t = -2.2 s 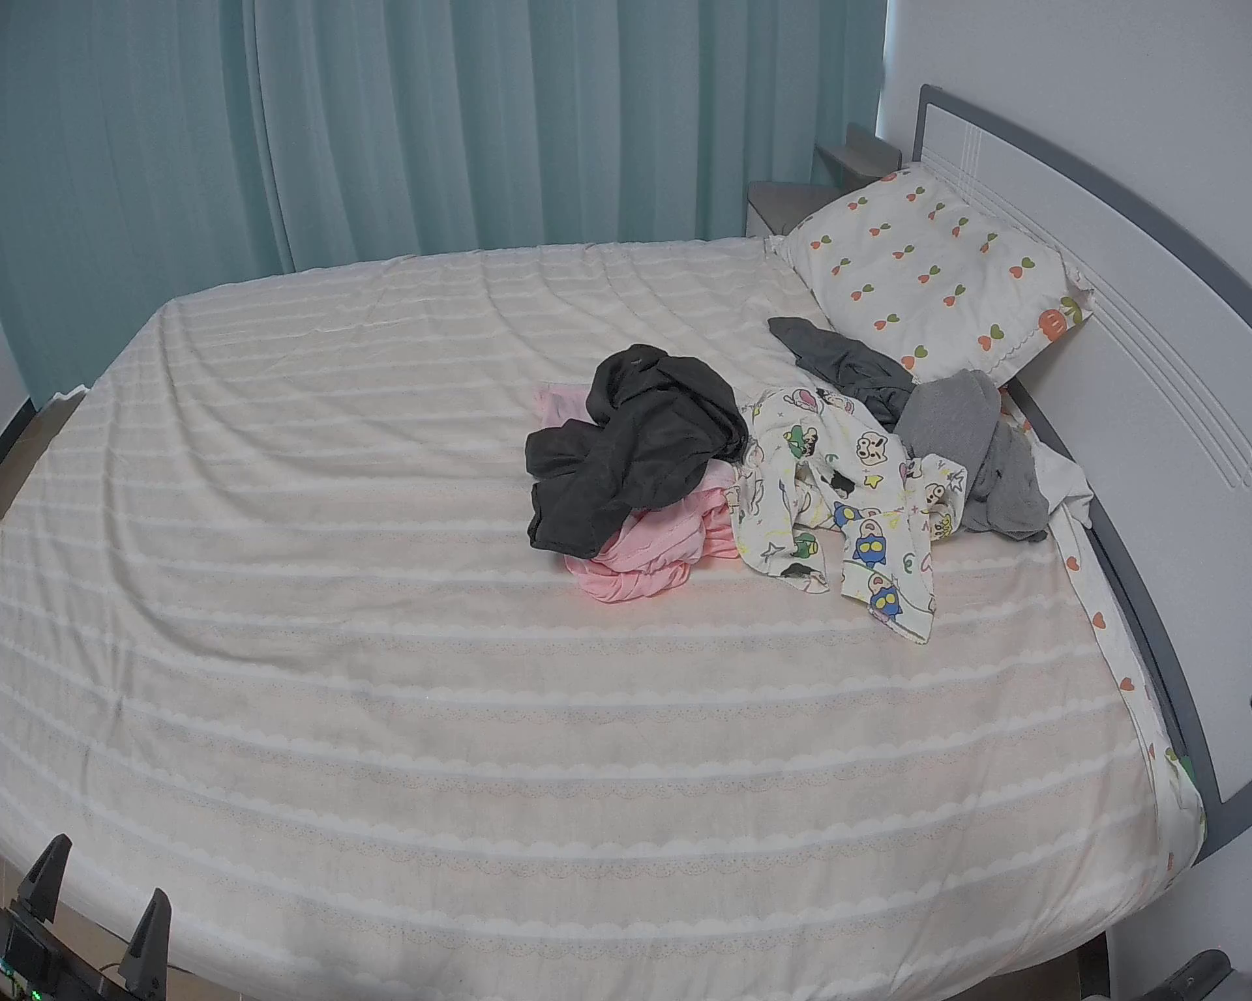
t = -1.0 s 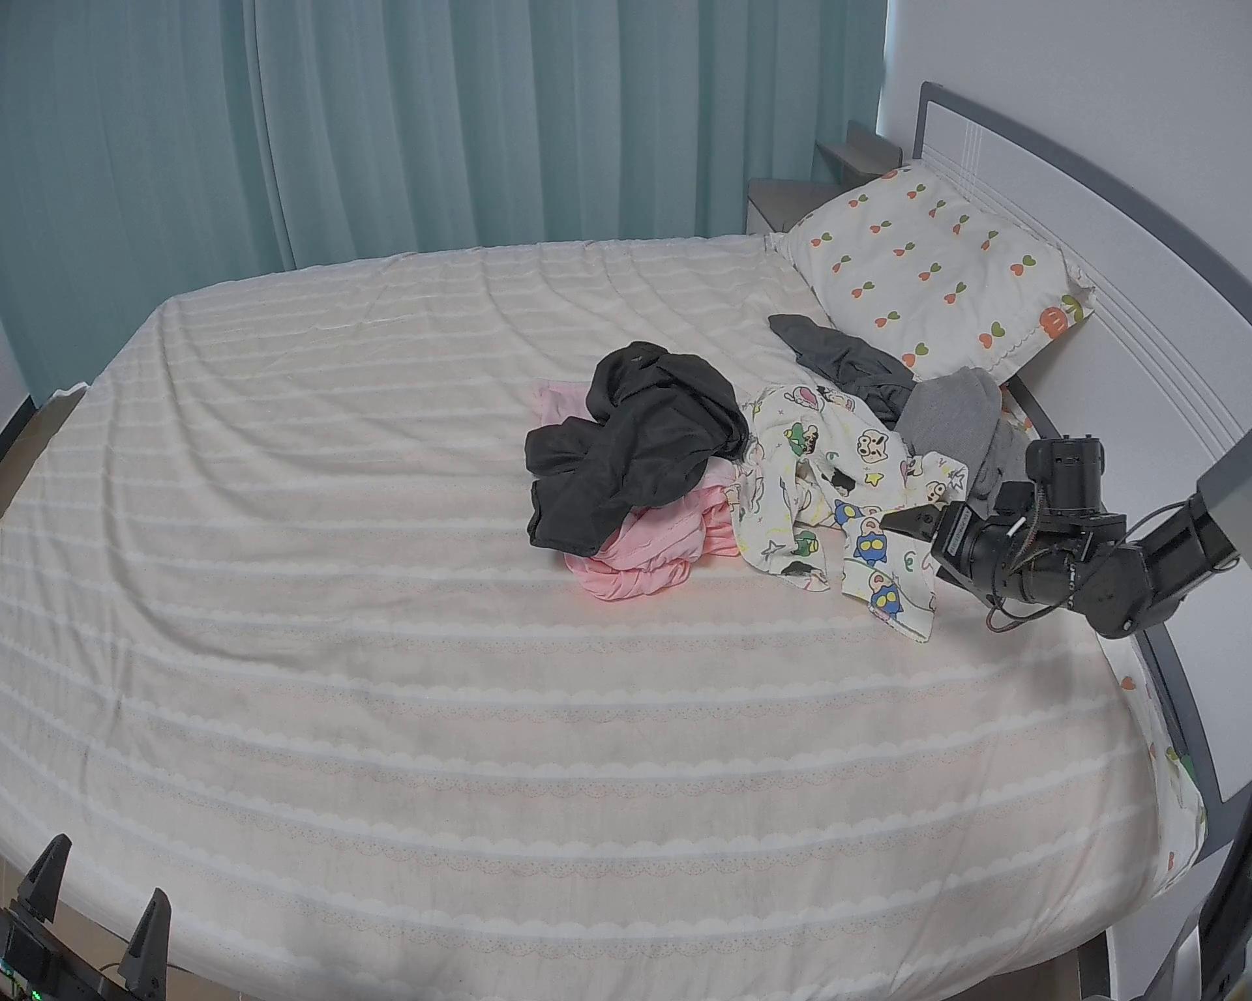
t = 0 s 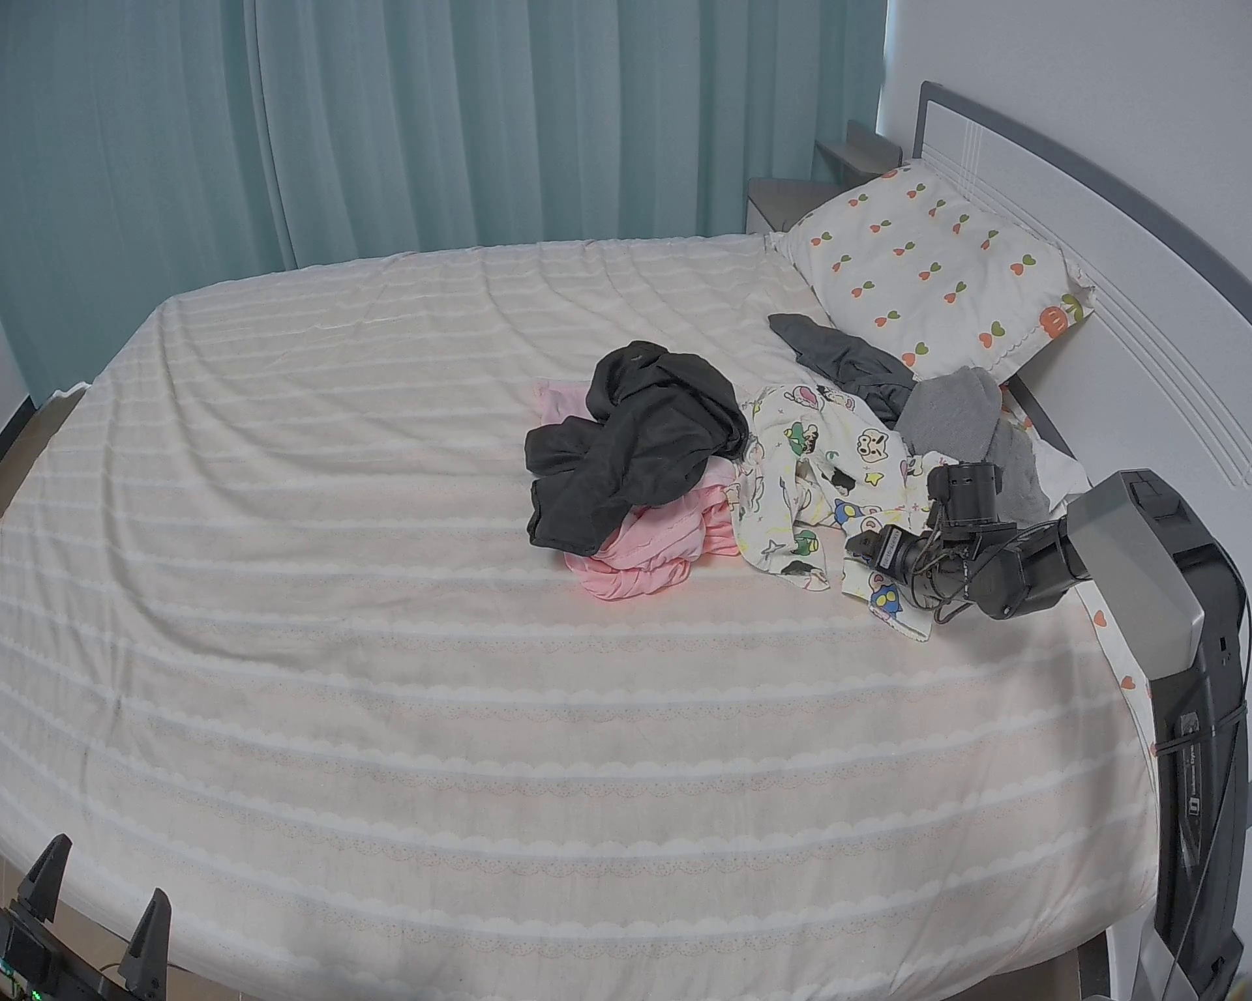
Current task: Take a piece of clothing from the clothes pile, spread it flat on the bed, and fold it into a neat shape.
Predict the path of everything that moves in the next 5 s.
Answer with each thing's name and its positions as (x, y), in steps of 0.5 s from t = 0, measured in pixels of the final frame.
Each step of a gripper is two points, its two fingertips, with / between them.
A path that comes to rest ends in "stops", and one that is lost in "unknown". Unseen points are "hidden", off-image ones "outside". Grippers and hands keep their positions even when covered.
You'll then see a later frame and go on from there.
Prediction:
white cartoon-print pajama shirt: (843, 495) (847, 496) (850, 497) (859, 511) (891, 571) (923, 632) (946, 671) (930, 637) (915, 607) (906, 586) (900, 572)
robot's left gripper: (69, 840)/(159, 891) (69, 840)/(159, 891) (69, 840)/(159, 891) (69, 840)/(160, 891) (69, 840)/(159, 891) (69, 840)/(160, 891) (69, 837)/(165, 895) (23, 767)/(96, 834) (185, 672)/(246, 754) (572, 742)/(672, 827) (634, 659)/(759, 683)
robot's right gripper: (852, 548)/(912, 578) (876, 576)/(879, 578) (887, 576)/(890, 577) (935, 465)/(938, 467) (991, 284)/(992, 288) (1108, 340)/(1104, 343) (1152, 341)/(1147, 344) (1110, 311)/(1105, 314) (1062, 278)/(1058, 282) (1007, 219)/(1005, 224) (978, 225)/(977, 230)

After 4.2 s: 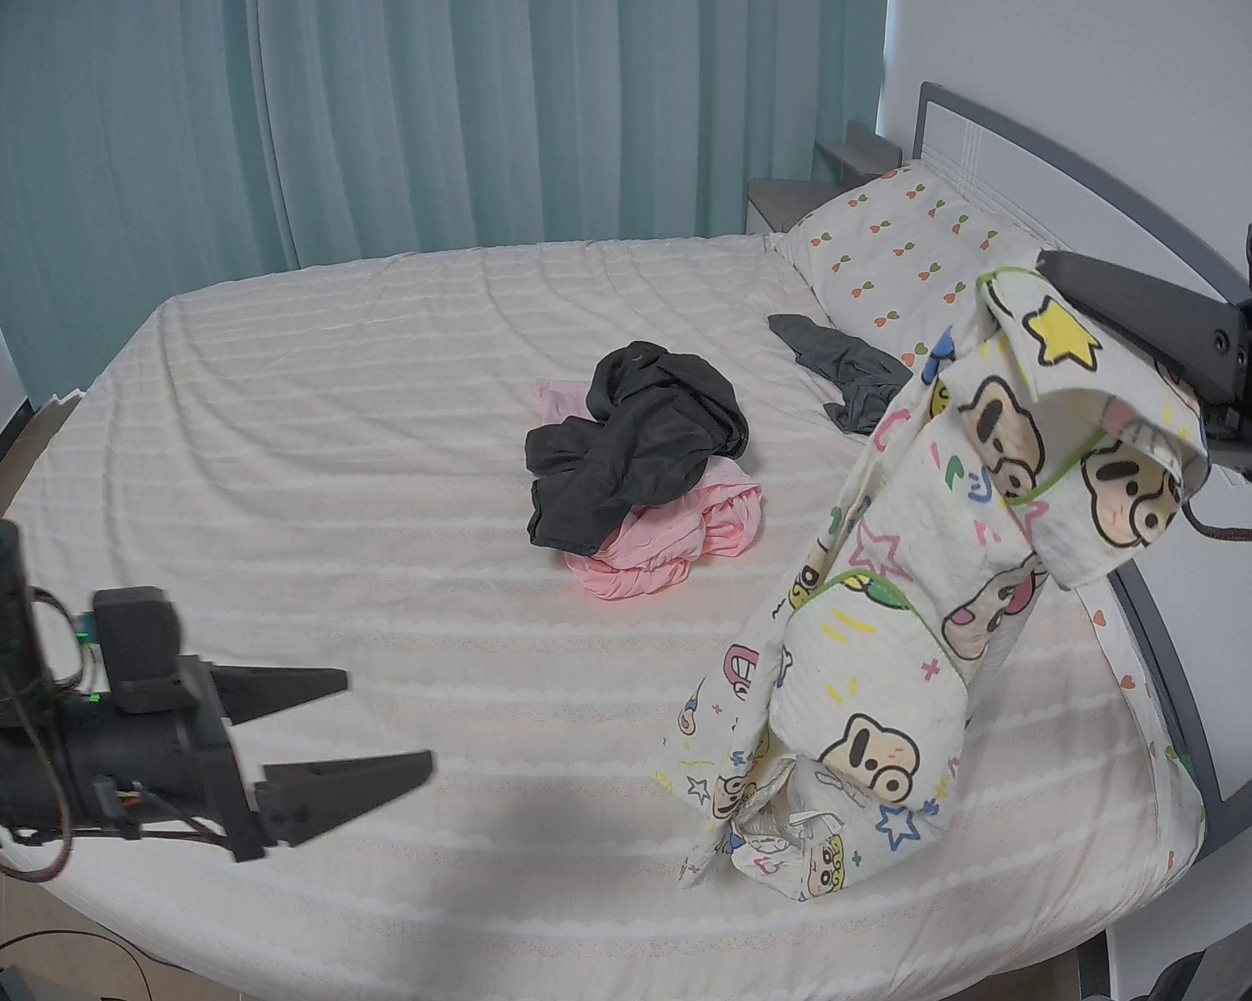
white cartoon-print pajama shirt: (910, 594) (903, 580) (897, 566) (894, 554) (905, 550) (908, 554) (886, 557) (833, 529) (775, 493) (767, 512) (758, 518)
robot's left gripper: (338, 681)/(416, 758) (623, 703)/(739, 756) (652, 645)/(777, 664) (646, 614)/(762, 615) (630, 670)/(739, 679) (687, 645)/(692, 645) (564, 489)/(569, 488) (428, 276)/(434, 273) (362, 348)/(368, 345) (350, 384)/(355, 382) (325, 381)/(330, 379)
robot's right gripper: (1042, 256)/(1038, 261) (988, 219)/(987, 224) (977, 226)/(975, 231) (992, 218)/(990, 223) (1008, 205)/(1005, 211) (1020, 228)/(1018, 233) (1103, 314)/(1103, 317) (1167, 245)/(1167, 248) (1162, 258)/(1161, 262) (1166, 273)/(1164, 277) (1167, 282)/(1166, 285)

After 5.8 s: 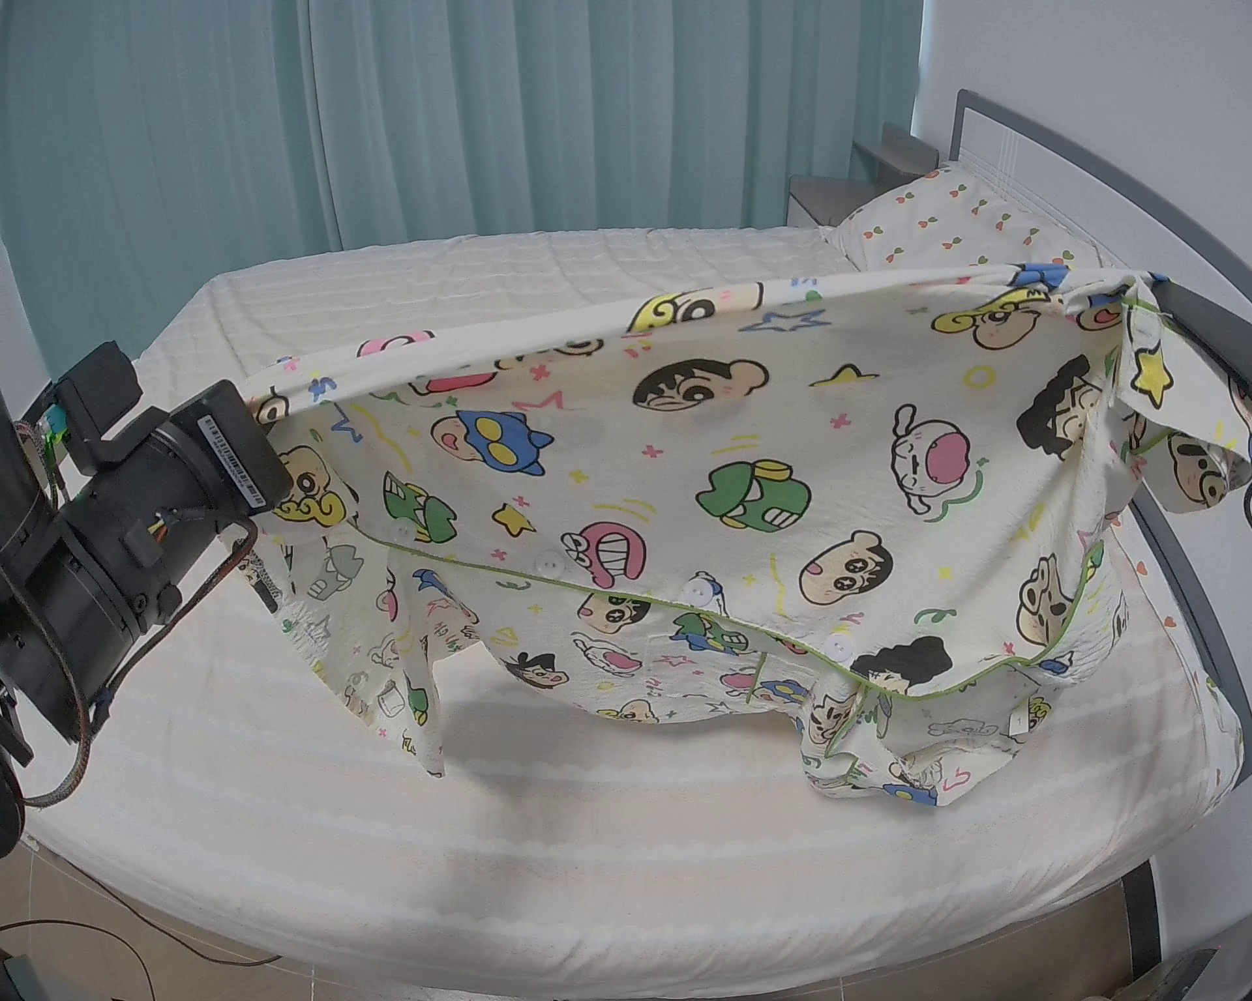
white cartoon-print pajama shirt: (736, 508) (716, 508) (706, 504) (701, 498) (695, 491) (700, 490) (718, 577) (714, 652) (690, 689) (668, 712) (647, 727)
robot's left gripper: (286, 374)/(291, 372) (267, 376)/(272, 374) (255, 376)/(260, 373) (239, 368)/(243, 366) (227, 385)/(231, 383) (206, 389)/(210, 387) (182, 456)/(186, 455) (221, 617)/(226, 618) (331, 601)/(336, 600) (400, 589)/(405, 588) (421, 585)/(471, 572)
robot's right gripper: (1159, 282)/(1157, 286) (1141, 281)/(1139, 284) (1127, 272)/(1125, 276) (1130, 260)/(1128, 264) (1150, 256)/(1148, 259) (1208, 238)/(1205, 241) outside/(1248, 253) (1134, 387)/(1132, 389) (1012, 437)/(1013, 439) (901, 472)/(904, 473) (812, 497)/(846, 512)

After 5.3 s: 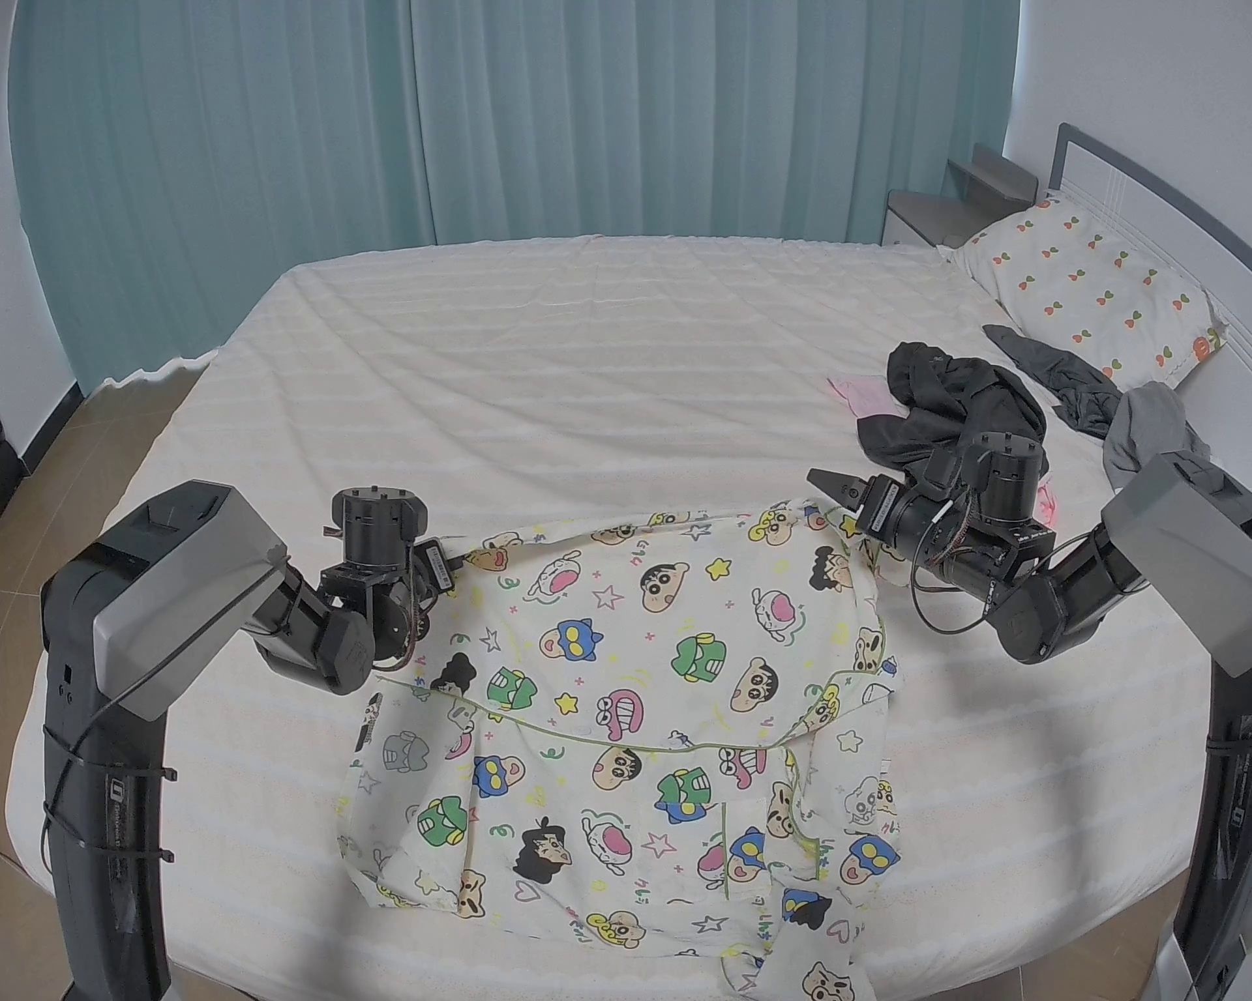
robot's left gripper: (366, 575)/(443, 547) (337, 555)/(410, 525) (345, 540)/(414, 499) (337, 692)/(396, 638) (321, 673)/(368, 589) (275, 542)/(343, 456) (345, 662)/(430, 600) (419, 798)/(494, 728) (408, 843)/(481, 778) (410, 844)/(480, 780) (413, 811)/(426, 798)
robot's right gripper: (813, 476)/(870, 507) (848, 481)/(897, 521) (874, 570)/(920, 607) (887, 658)/(931, 687) (875, 690)/(915, 717) (875, 707)/(912, 731) (880, 707)/(915, 724) (885, 719)/(919, 732) (884, 729)/(918, 743) stops

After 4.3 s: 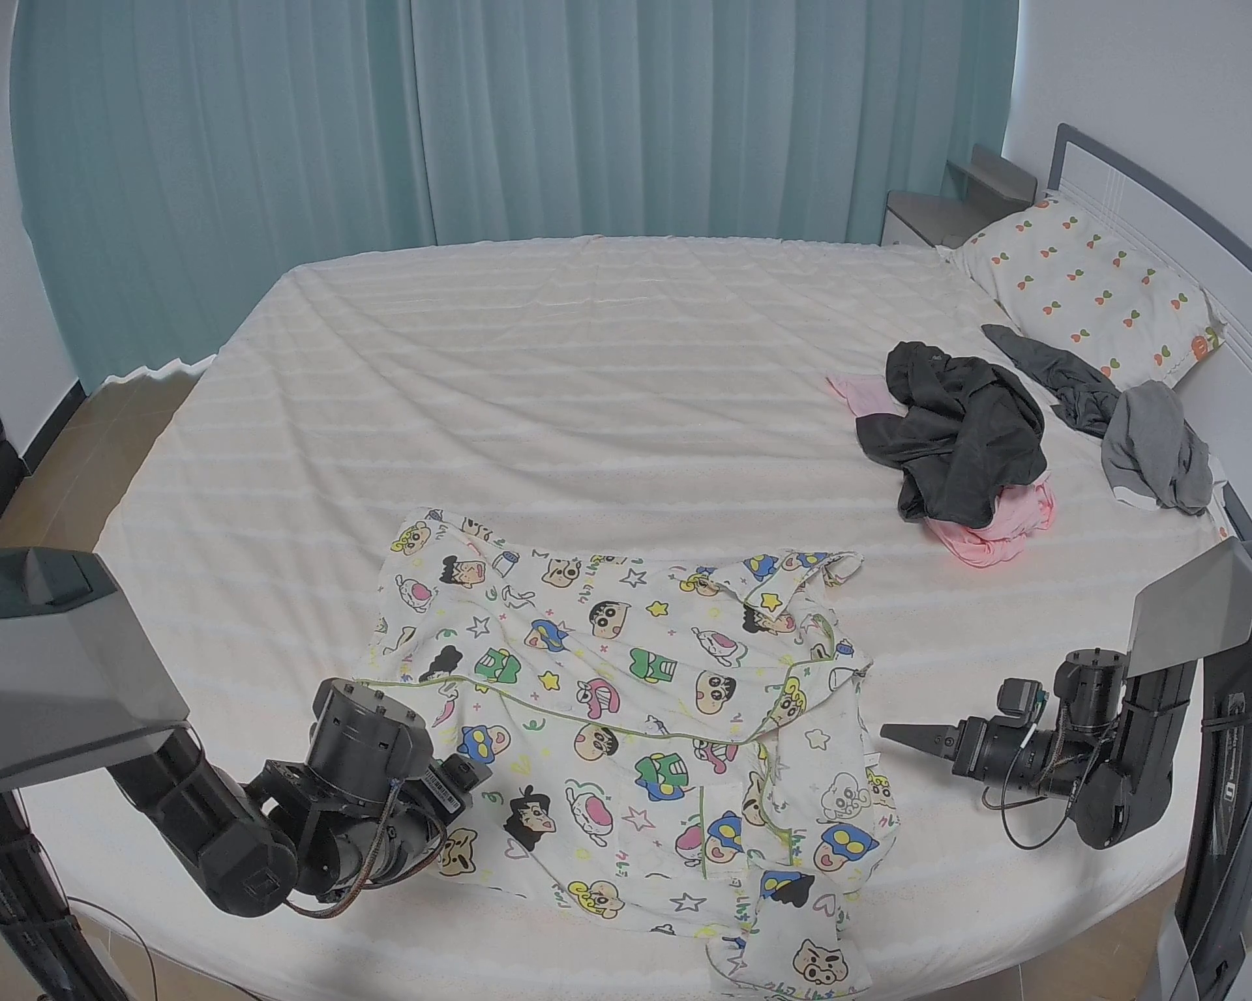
robot's left gripper: (411, 840)/(482, 774) (404, 830)/(462, 773) (405, 800)/(408, 797) (338, 717)/(341, 714) (301, 692)/(304, 689) (317, 705)/(320, 702) (294, 736)/(335, 673) (323, 744)/(363, 682) (343, 706)/(350, 695) (319, 677)/(321, 674) (305, 637)/(307, 633)

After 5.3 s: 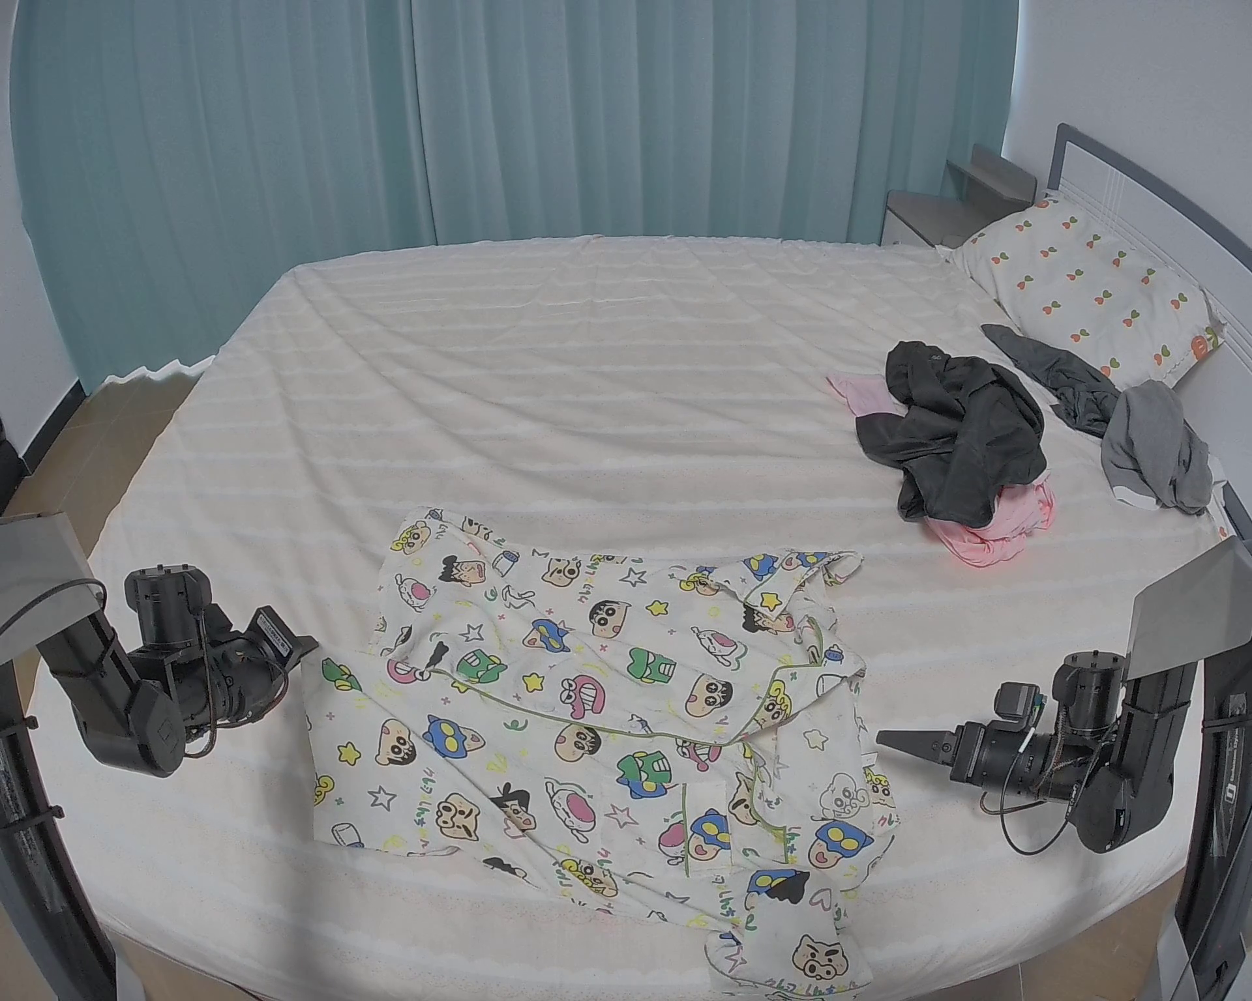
robot's left gripper: (311, 646)/(313, 643) (280, 699)/(322, 639) (310, 847)/(367, 801) (312, 837)/(367, 786) (345, 825)/(357, 814) (329, 839)/(332, 837) (288, 858)/(291, 856) (270, 884)/(273, 882) (297, 847)/(298, 845) (278, 825)/(279, 822) (279, 831)/(280, 829)
robot's right gripper: (880, 735)/(914, 748) (880, 736)/(915, 748) (880, 736)/(914, 749) (879, 737)/(914, 749) (880, 736)/(914, 749) (879, 737)/(914, 749) (881, 757)/(918, 760) (872, 793)/(912, 790) (865, 754)/(905, 760) (864, 721)/(892, 757) (905, 723)/(907, 725)

